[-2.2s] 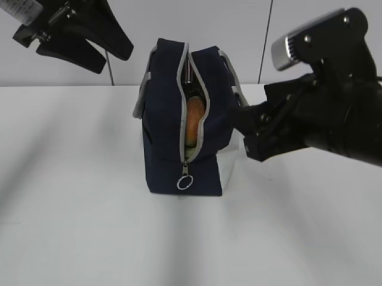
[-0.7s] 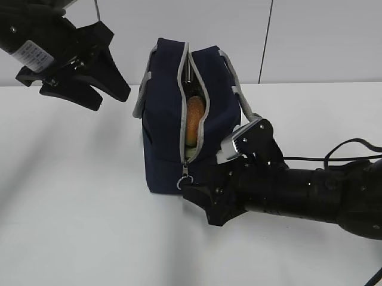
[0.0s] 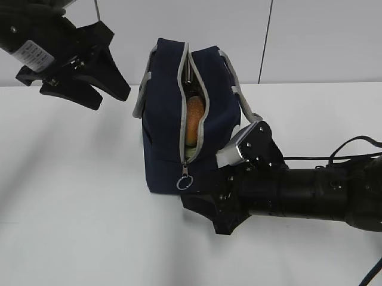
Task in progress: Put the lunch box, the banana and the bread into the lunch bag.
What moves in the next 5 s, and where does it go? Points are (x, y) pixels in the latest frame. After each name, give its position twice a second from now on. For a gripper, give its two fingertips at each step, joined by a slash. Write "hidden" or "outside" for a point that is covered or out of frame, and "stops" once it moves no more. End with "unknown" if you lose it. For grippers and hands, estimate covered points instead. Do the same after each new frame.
robot's right gripper: (183, 202)/(197, 183) (179, 211)/(192, 192) (173, 202)/(186, 184) (175, 191)/(185, 179) (181, 184)/(181, 184) (182, 188)/(182, 188) (188, 187)/(188, 187) (190, 185)/(190, 185) (183, 180)/(183, 180) stops

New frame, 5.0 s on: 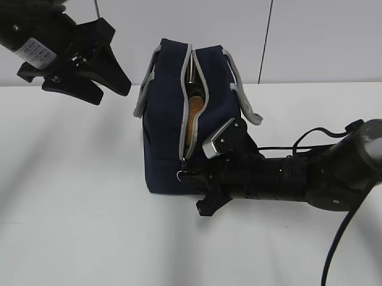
navy lunch bag: (188, 117) (188, 117) (188, 117) (188, 117) (188, 117) (187, 117) (187, 116) (186, 114) (186, 108) stops
robot's left gripper: (106, 98)/(127, 90) (106, 98)/(127, 90) (106, 98)/(127, 90) (106, 97)/(127, 90) (106, 97)/(127, 90) (106, 97)/(127, 90) (106, 97)/(127, 90) (107, 92)/(128, 86) (116, 84)/(134, 79) (118, 81)/(135, 78) (119, 79)/(135, 76)
robot's right gripper: (182, 181)/(183, 179) (184, 183)/(184, 183) (185, 183)/(185, 183) (183, 189)/(183, 189) (181, 176)/(181, 176) (179, 159)/(179, 159) (174, 125)/(174, 125) (170, 95)/(170, 95) (186, 67)/(186, 67) (182, 35)/(182, 35) (184, 49)/(184, 49)

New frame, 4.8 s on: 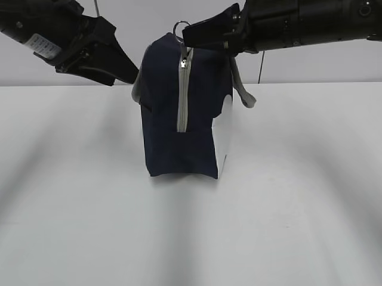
navy lunch bag: (185, 104) (185, 110) (186, 111) (186, 112) (186, 113) (187, 114) (187, 114) (186, 115) (185, 118) stops
robot's left gripper: (119, 79)/(135, 76) (119, 79)/(135, 76) (127, 82)/(143, 79) (145, 97)/(159, 94) (155, 102)/(160, 101) (158, 101)/(158, 101) (158, 103)/(158, 103) (156, 107)/(157, 107) (153, 112)/(154, 112) (152, 115)/(152, 115) (151, 117)/(151, 117)
robot's right gripper: (184, 38)/(184, 38) (184, 52)/(184, 52) (183, 37)/(183, 37) (182, 45)/(182, 45) (182, 46)/(182, 46) (180, 37)/(180, 37) (182, 22)/(182, 22) (178, 14)/(178, 14) (179, 20)/(179, 20) (194, 18)/(194, 18) (195, 18)/(195, 18)

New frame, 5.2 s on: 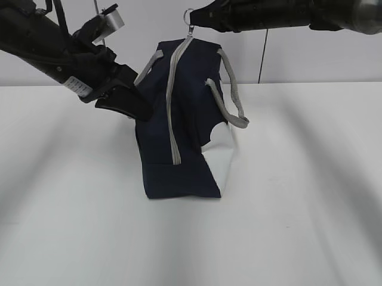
robot's left gripper: (151, 117)/(151, 117) (149, 119)/(149, 119) (147, 120)/(147, 120) (124, 99)/(135, 96) (106, 32)/(123, 21) (148, 38)/(163, 28) (166, 54)/(180, 45) (170, 50)/(173, 48) (176, 46)/(177, 45) stops
robot's right gripper: (194, 19)/(194, 19) (199, 38)/(199, 38) (197, 42)/(197, 42) (195, 47)/(195, 47) (193, 51)/(193, 51) (194, 51)/(194, 51) (194, 52)/(194, 52) (194, 52)/(194, 52) (197, 48)/(197, 48) (199, 56)/(199, 56) (200, 69)/(200, 69)

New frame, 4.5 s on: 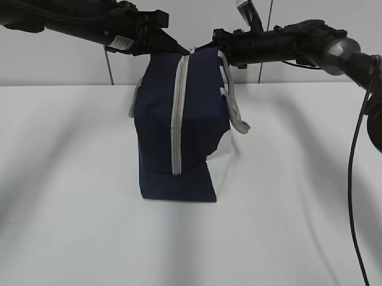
robot's left gripper: (178, 47)/(178, 46) (178, 47)/(178, 47) (177, 48)/(180, 46) (160, 34)/(175, 24) (104, 35)/(124, 27) (52, 35)/(77, 30) outside/(22, 91) outside outside outside outside
robot's right gripper: (199, 55)/(199, 55) (200, 69)/(200, 69) (199, 69)/(201, 70) (198, 19)/(213, 28) outside outside (222, 64)/(250, 49) (245, 124)/(269, 100) (276, 132)/(301, 112) (311, 180)/(337, 148) outside

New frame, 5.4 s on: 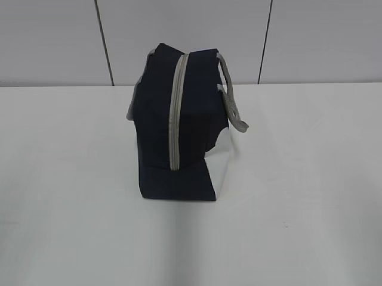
robot's right gripper: outside outside outside (301, 132)/outside outside stops

